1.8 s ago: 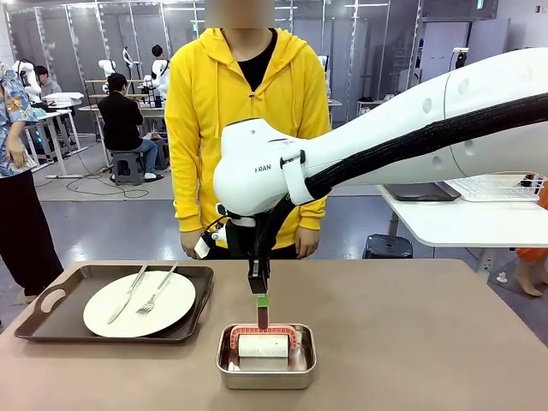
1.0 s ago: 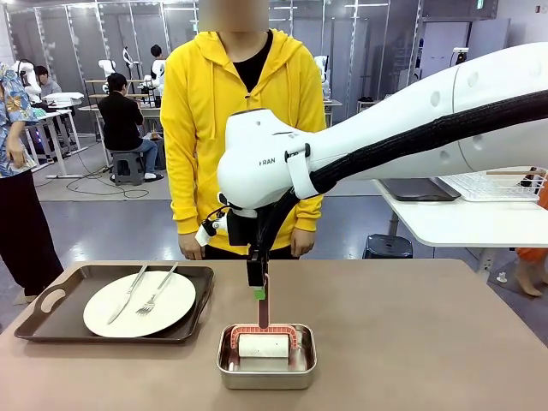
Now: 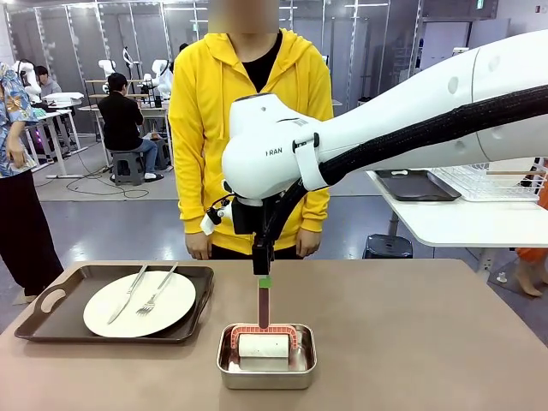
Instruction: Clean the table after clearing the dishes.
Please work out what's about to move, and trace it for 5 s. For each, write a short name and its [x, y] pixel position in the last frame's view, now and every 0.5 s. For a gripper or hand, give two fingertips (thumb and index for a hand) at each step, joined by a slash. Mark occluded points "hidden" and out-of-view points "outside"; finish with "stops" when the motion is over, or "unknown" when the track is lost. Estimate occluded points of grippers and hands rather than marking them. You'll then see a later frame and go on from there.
hand on the left: [210, 253]/[206, 260] [212, 253]/[209, 260] [214, 253]/[211, 260] [214, 253]/[211, 260] [214, 253]/[210, 260] [213, 253]/[210, 259] [214, 252]/[210, 259] [215, 251]/[211, 259] [216, 250]/[212, 258] [225, 248]/[221, 257] [216, 247]/[213, 256]
hand on the right: [298, 250]/[300, 258] [299, 251]/[301, 259] [300, 251]/[302, 259] [300, 250]/[302, 258] [299, 250]/[301, 257] [298, 249]/[301, 257] [299, 250]/[301, 257] [300, 251]/[303, 258] [302, 252]/[305, 259] [313, 253]/[316, 260] [316, 254]/[320, 261]
robot's right gripper: [270, 262]/[264, 287] [269, 263]/[264, 287] [269, 262]/[264, 287] [269, 262]/[263, 287] [265, 259]/[256, 280] [275, 225]/[264, 212] [340, 214]/[351, 178] [434, 218]/[454, 183] [511, 234]/[533, 201] outside outside

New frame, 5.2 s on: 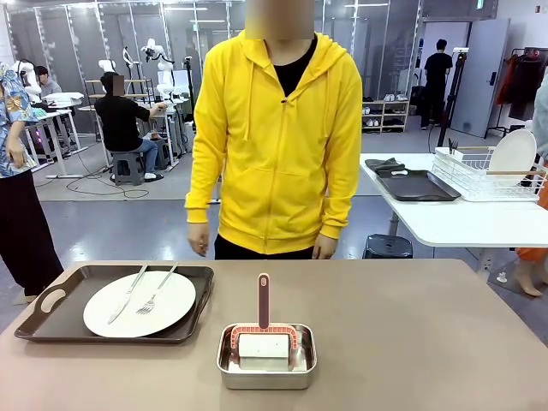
brown serving tray: [117, 304] [117, 304] [117, 304] [146, 285] [279, 235] [371, 189] [402, 178] [410, 181] [414, 183] stops
white round plate: [140, 304] [140, 304] [140, 304] [164, 286] [289, 230] [371, 183] [396, 173] [403, 177] [408, 178] stops
silver table knife: [128, 295] [128, 295] [128, 295] [152, 280] [277, 229] [360, 183] [387, 173] [396, 177] [400, 178] stops
silver fork: [157, 292] [157, 292] [157, 292] [179, 277] [291, 224] [366, 180] [388, 171] [396, 175] [401, 176] [404, 177] [406, 177]
hand on the left: [206, 247]/[204, 256] [116, 243]/[110, 250] [82, 275]/[66, 277] [114, 255]/[96, 259] [218, 223]/[210, 230] [342, 199]/[333, 206] [398, 190]/[388, 196] [410, 190]/[401, 197] [407, 191]/[400, 198] [381, 204]/[375, 212] [366, 208]/[361, 215]
hand on the right: [314, 254]/[319, 261] [244, 241]/[247, 247] [206, 277]/[215, 285] [227, 263]/[234, 272] [306, 212]/[314, 216] [342, 173]/[349, 175] [359, 160]/[366, 163] outside outside outside [375, 158]/[385, 158]
robot's left gripper: outside outside outside outside outside outside [30, 219]/[22, 246] [85, 224]/[73, 239] [150, 247]/[134, 245] [193, 261]/[182, 248] [199, 271]/[190, 257]

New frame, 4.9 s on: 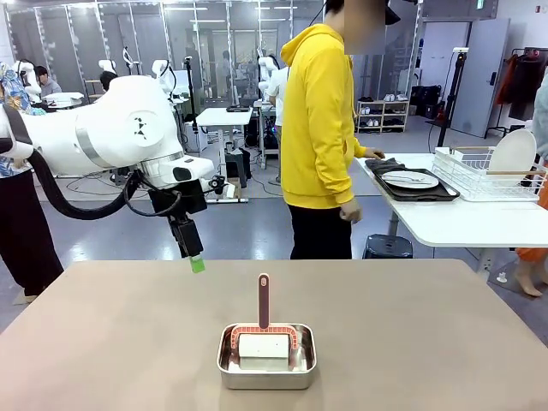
pink lint roller: [264, 329] [264, 329] [264, 329] [264, 329] [264, 329] [264, 329] [264, 329] [264, 329] [263, 327] [262, 315] [255, 278]
silver table knife: [402, 179] [402, 179] [402, 179] [402, 175] [411, 128] [407, 131] [405, 128] [401, 129] [399, 133] [403, 140] [418, 136]
dark gray cloth: [384, 165] [384, 165] [377, 160] [384, 136] [407, 134] [404, 140] [404, 132] [398, 129] [386, 133] [383, 145] [379, 142]
hand on the left: [360, 215]/[355, 223] [391, 178]/[386, 187] [399, 180]/[404, 182] [404, 171]/[409, 169] [403, 134]/[407, 139] [399, 136]/[403, 141] [390, 134]/[394, 140] [389, 132]/[393, 137] [394, 134]/[398, 139] [400, 135]/[402, 142] [423, 131]/[423, 139]
hand on the right: [374, 158]/[384, 158] [378, 161]/[389, 162] outside [377, 125]/[381, 129] [390, 122]/[398, 122] [390, 128]/[400, 128] [390, 123]/[398, 124] [387, 120]/[394, 121] [378, 121]/[384, 124] outside outside
robot's left gripper: [199, 271]/[190, 256] [199, 271]/[190, 257] [220, 267]/[216, 247] [248, 269]/[250, 248] [258, 277]/[262, 257] [264, 299]/[268, 280] [267, 311]/[270, 294] [267, 308]/[268, 300] [264, 306]/[265, 304] [264, 296]/[264, 291] [254, 252]/[249, 248]

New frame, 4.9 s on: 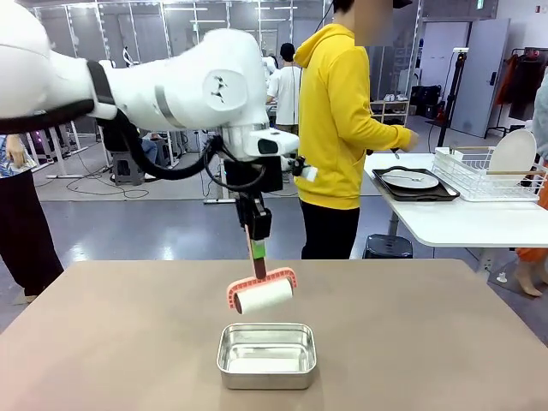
pink lint roller: [260, 279] [234, 274] [235, 275] [217, 263] [214, 274] [212, 285] [206, 297] [198, 304] [181, 305] [152, 307] [121, 306]
silver table knife: [411, 140] [447, 120] [452, 135] [451, 146] [451, 150] stops
silver fork: [406, 177] [406, 177] [406, 177] [406, 177] [402, 164] [397, 152] [403, 150] [407, 148] [406, 146] [409, 144] [410, 148]
dark gray cloth: [379, 143] [379, 137] [378, 137] [373, 139] [380, 140] [386, 141] [396, 150] [402, 150] [404, 148] [399, 141] [387, 144]
hand on the left: [416, 136]/[416, 144] [452, 110]/[450, 118] [456, 122]/[455, 130] [452, 127]/[451, 135] [428, 135]/[427, 143] [403, 143]/[403, 150] [395, 145]/[396, 152] [397, 142]/[398, 150] [396, 139]/[398, 146] [406, 137]/[406, 145] [418, 142]/[414, 150]
robot's left gripper: [260, 256]/[256, 251] [235, 250]/[228, 247] [235, 251]/[228, 248] [217, 242]/[208, 241] [211, 260]/[202, 261] [206, 268]/[197, 270] [200, 278]/[192, 281] [191, 287]/[183, 289] [174, 287]/[166, 289] [141, 288]/[133, 291] [111, 287]/[103, 289]

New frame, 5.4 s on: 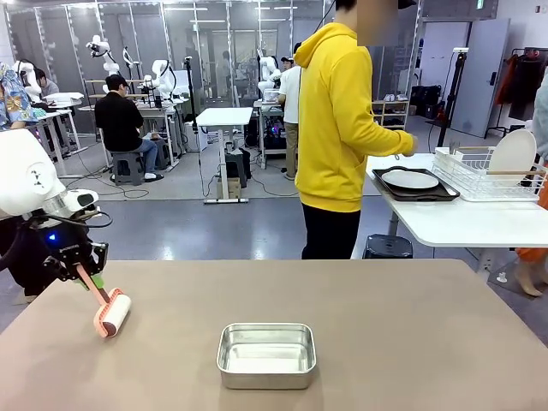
pink lint roller: [107, 306] [78, 308] [53, 308] [46, 304] [43, 299] [41, 277] [40, 277] [40, 278] [53, 266] [76, 251] [125, 239]
white round plate: [409, 179] [409, 179] [409, 179] [409, 179] [409, 179] [409, 179] [409, 178] [399, 167] [413, 159] [427, 152] [417, 146]
silver fork: [412, 146] [440, 146] [455, 129] [457, 133] [456, 144] [456, 152] stops
dark gray cloth: [384, 144] [379, 142] [376, 140] [375, 141] [374, 143] [373, 149] [376, 154] [391, 156] [396, 153] [395, 148] [393, 140]
hand on the left: [417, 140]/[414, 149] [445, 140]/[442, 149] [463, 119]/[459, 129] [464, 121]/[465, 128] [461, 131]/[468, 132] [428, 170]/[429, 178] [416, 180]/[411, 189] [403, 165]/[399, 174] [410, 156]/[406, 164] [419, 148]/[415, 155] [416, 139]/[412, 147]
robot's left gripper: [98, 287]/[89, 289] [70, 289]/[62, 291] [43, 290]/[33, 293] [21, 290]/[11, 291] [34, 282]/[23, 283] [35, 255]/[24, 255] [35, 257]/[24, 258] [35, 257]/[24, 258] [35, 257]/[24, 258] [75, 225]/[66, 223] [136, 219]/[129, 215]

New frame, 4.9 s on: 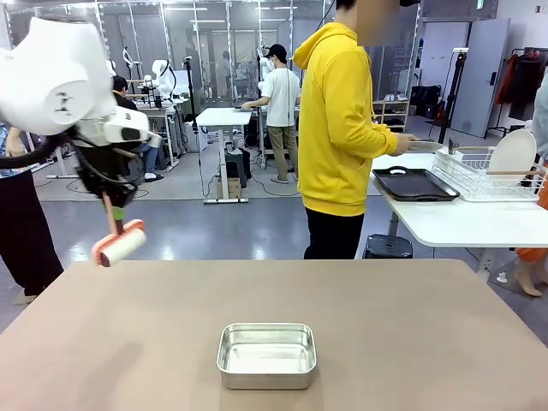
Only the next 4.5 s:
pink lint roller: [117, 235] [155, 252] [193, 269] [222, 284] [237, 295] [253, 307] [263, 316] [266, 330] stops
white round plate: [418, 146] [413, 145] [409, 144] [421, 145] [460, 147] [498, 150] [494, 156] [497, 159] stops
dark gray cloth: [391, 140] [398, 139] [405, 139] [404, 140] [390, 144] [377, 147] [369, 153] [366, 158] [375, 163] [383, 167]
hand on the left: [418, 139]/[414, 147] [410, 140]/[407, 148] [403, 141]/[400, 149] [414, 140]/[413, 147] [455, 135]/[456, 141] [495, 129]/[498, 134] [504, 141]/[508, 146] [514, 151]/[525, 151] [430, 191]/[435, 195] [346, 221]/[348, 229]
hand on the right: outside outside outside [403, 135]/[414, 134] outside outside outside outside outside [383, 166]/[393, 161]
robot's left gripper: [121, 216]/[114, 212] [181, 238]/[177, 231] [216, 257]/[215, 249] [217, 265]/[217, 256] [222, 273]/[222, 264] [254, 289]/[255, 280] [269, 298]/[270, 290] [269, 312]/[270, 305] stops

